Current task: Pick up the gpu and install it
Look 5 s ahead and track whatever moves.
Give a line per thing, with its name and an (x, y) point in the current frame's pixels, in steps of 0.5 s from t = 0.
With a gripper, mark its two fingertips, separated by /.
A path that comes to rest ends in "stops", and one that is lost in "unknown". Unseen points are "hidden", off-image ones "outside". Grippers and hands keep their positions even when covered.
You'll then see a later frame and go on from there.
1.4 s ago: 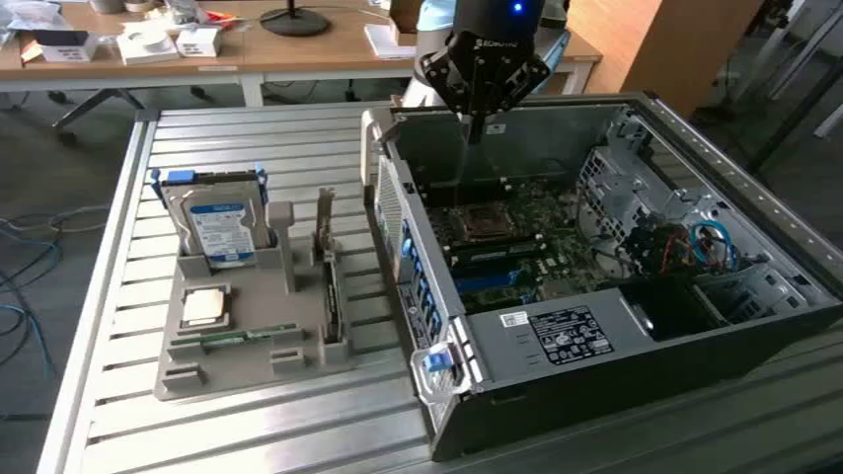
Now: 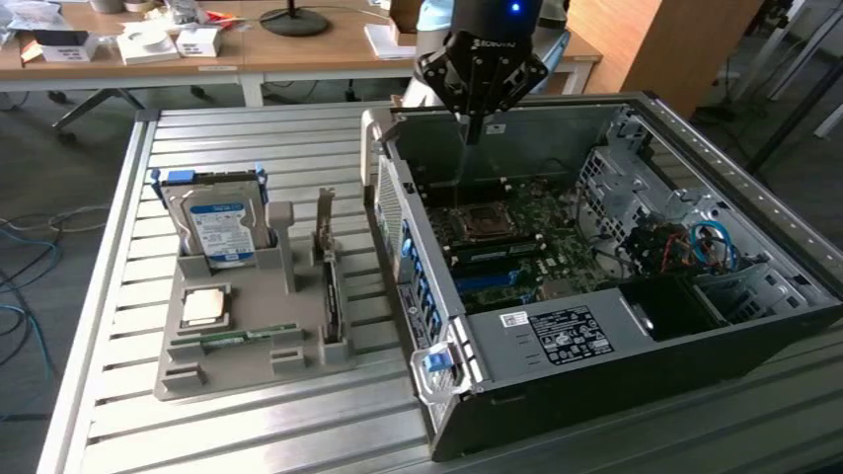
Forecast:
gripper: (469, 138)/(469, 138) (464, 138)/(464, 138) (457, 139)/(457, 139) (450, 140)/(450, 140) (440, 141)/(440, 141) (429, 142)/(429, 142) (417, 143)/(416, 143) (402, 144)/(402, 144) (389, 145)/(388, 145) (377, 146)/(377, 146) (366, 147)/(365, 147)

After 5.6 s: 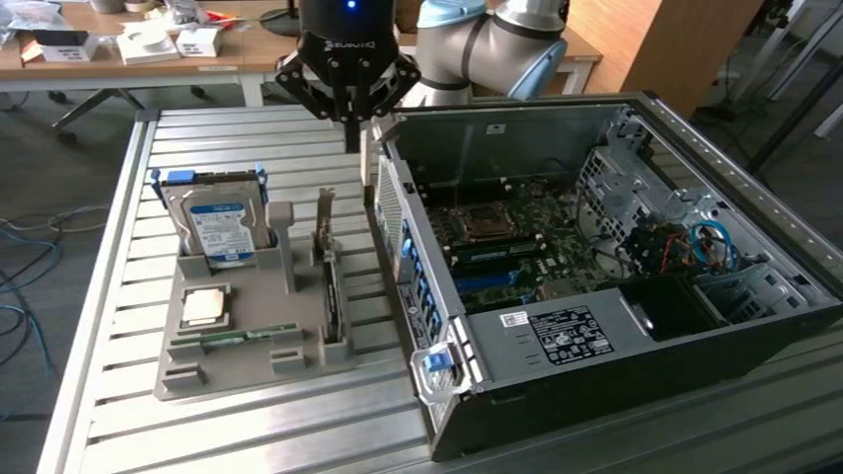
gripper: (352, 149)/(352, 149) (341, 150)/(340, 150) (331, 152)/(330, 152) (328, 152)/(327, 152) (328, 153)/(327, 153) (328, 158)/(328, 158) (328, 164)/(328, 164) (328, 170)/(327, 170) (328, 177)/(327, 177) (327, 182)/(326, 182) (326, 186)/(325, 186)

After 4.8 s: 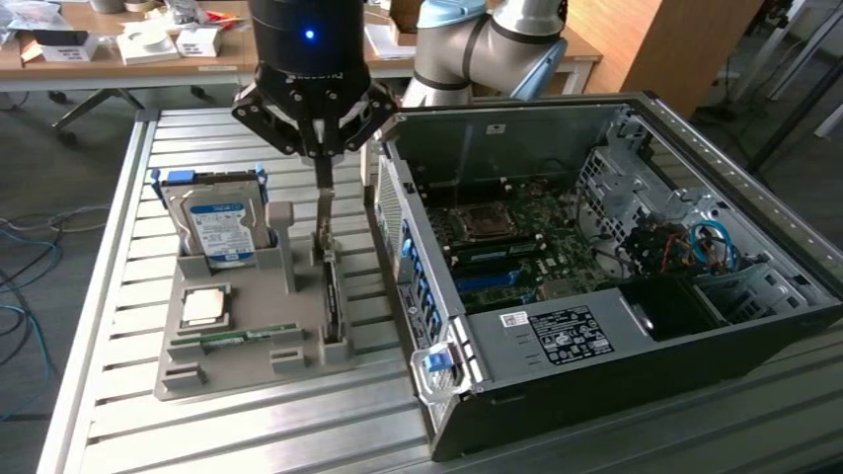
gripper: (326, 184)/(326, 184) (326, 188)/(325, 188) (325, 188)/(325, 188) (326, 188)/(325, 188) (326, 188)/(324, 188) (337, 187)/(314, 189) (342, 186)/(307, 189) (343, 190)/(308, 192) (343, 196)/(309, 199) (343, 203)/(310, 206) (344, 210)/(311, 213)

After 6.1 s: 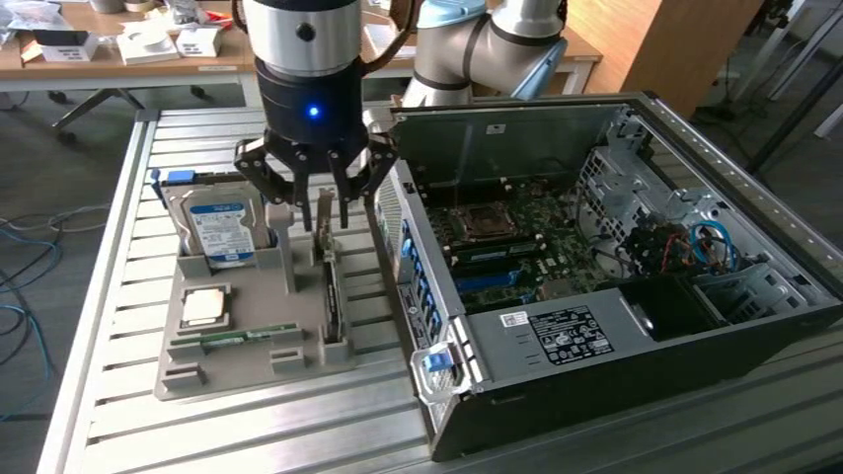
gripper: (345, 224)/(313, 227) (345, 230)/(313, 233) (345, 234)/(314, 237) (345, 238)/(314, 241) (345, 243)/(315, 246) (346, 249)/(316, 252) (346, 252)/(316, 255) (346, 252)/(316, 255) (347, 251)/(315, 255) (349, 254)/(313, 258) (349, 259)/(314, 263)

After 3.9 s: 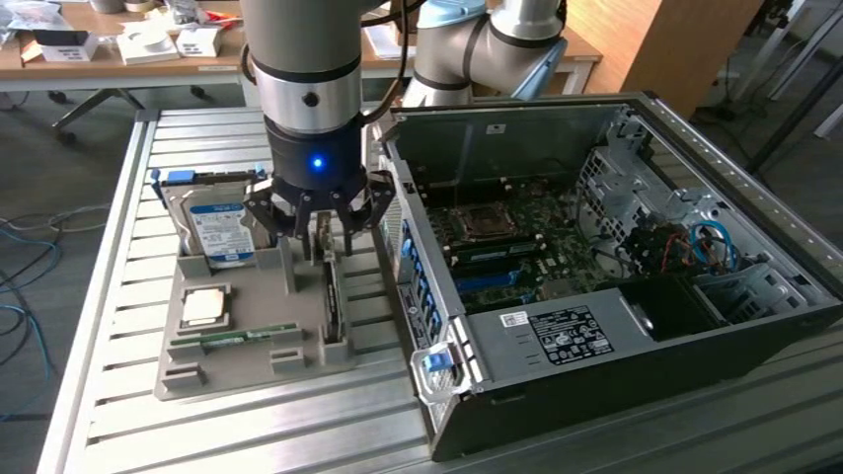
gripper: (346, 251)/(316, 255) (349, 253)/(313, 257) (349, 258)/(314, 262) (350, 263)/(315, 267) (350, 268)/(315, 272) (350, 272)/(316, 276) (350, 276)/(316, 280) stops

